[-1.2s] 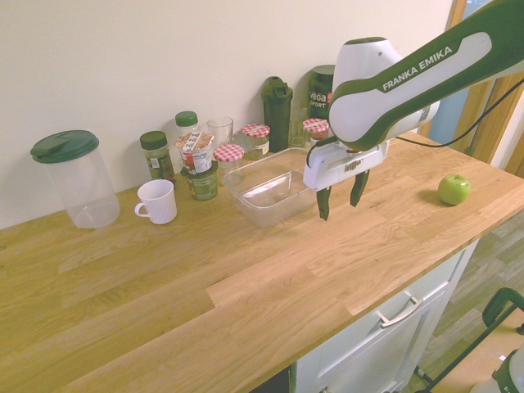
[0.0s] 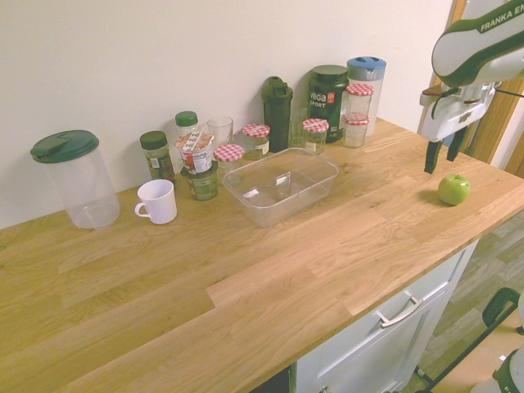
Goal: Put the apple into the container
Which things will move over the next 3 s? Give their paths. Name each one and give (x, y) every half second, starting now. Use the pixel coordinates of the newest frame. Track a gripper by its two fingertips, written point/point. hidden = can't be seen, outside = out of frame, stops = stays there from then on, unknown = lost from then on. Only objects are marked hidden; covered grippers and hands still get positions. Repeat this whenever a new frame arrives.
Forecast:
green apple: (454, 189) (454, 189) (454, 189) (445, 182) (376, 140) (300, 173) (288, 184)
robot gripper: (429, 173)/(450, 160) (450, 191)/(473, 179) (444, 200)/(466, 186) (432, 195)/(453, 178) (363, 153)/(386, 137) (287, 188)/(313, 171) (275, 199)/(301, 181)

